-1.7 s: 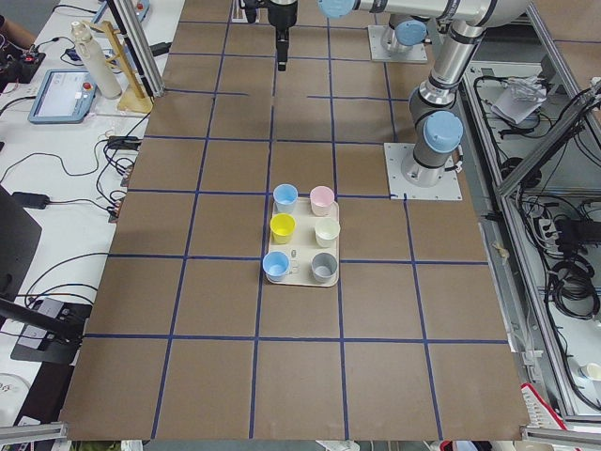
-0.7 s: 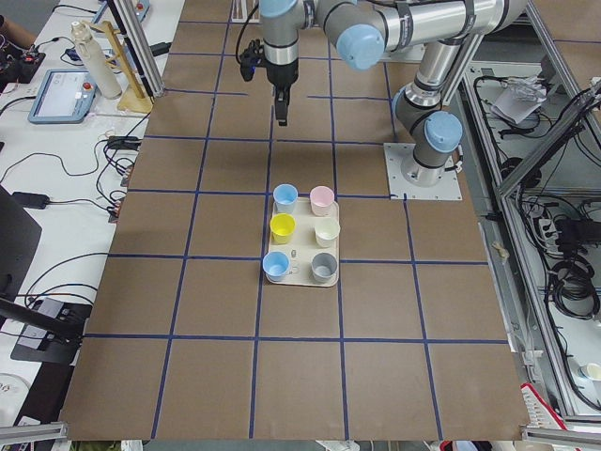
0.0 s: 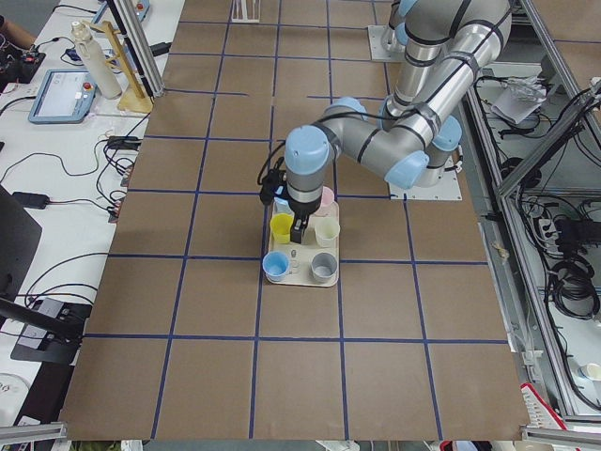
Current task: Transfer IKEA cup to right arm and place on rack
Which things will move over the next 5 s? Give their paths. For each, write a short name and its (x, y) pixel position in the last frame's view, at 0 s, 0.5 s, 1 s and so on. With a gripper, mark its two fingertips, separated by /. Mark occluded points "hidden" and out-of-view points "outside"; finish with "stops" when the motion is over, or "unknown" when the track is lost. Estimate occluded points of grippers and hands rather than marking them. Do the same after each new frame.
robot's left gripper: (299, 237)/(308, 209) (320, 285)/(330, 256) (322, 290)/(332, 263) (321, 293)/(331, 267) (325, 293)/(332, 271) (327, 284)/(328, 281) (324, 280)/(325, 278) (317, 261)/(317, 260) (289, 170)/(290, 169) (286, 76)/(286, 75) (292, 27)/(292, 26)

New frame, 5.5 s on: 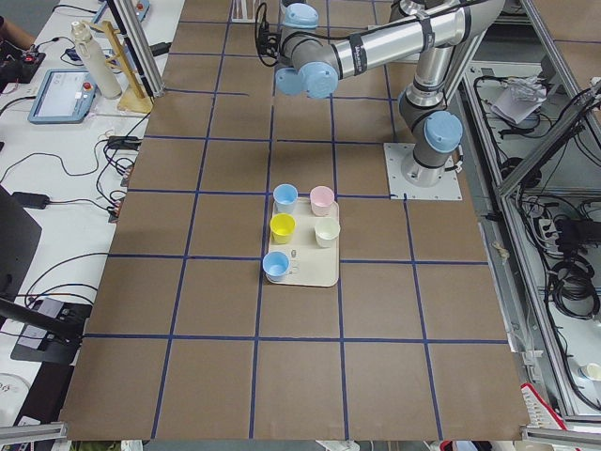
robot's left gripper: (292, 14)/(293, 13) (294, 9)/(294, 8) (293, 7)/(293, 6) (293, 7)/(293, 6) (293, 7)/(293, 6) (293, 8)/(293, 6) (293, 8)/(293, 7) (292, 17)/outside (288, 21)/outside (285, 39)/(281, 8) (276, 63)/(275, 34)
robot's right gripper: outside outside outside/(299, 3) outside/(302, 5) outside/(301, 4) outside/(300, 2) outside/(299, 1) outside/(299, 1) outside outside outside

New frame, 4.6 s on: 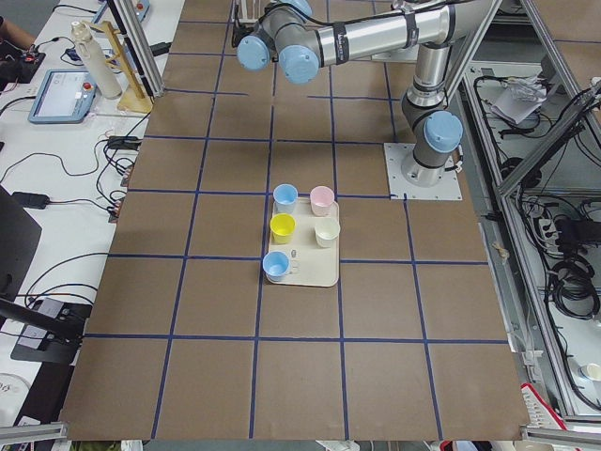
robot's left gripper: (283, 44)/(279, 13) (275, 67)/(275, 40) (264, 74)/(267, 54) (276, 60)/(275, 42) (280, 64)/(278, 45) (276, 71)/(276, 53) (276, 76)/(278, 57) stops

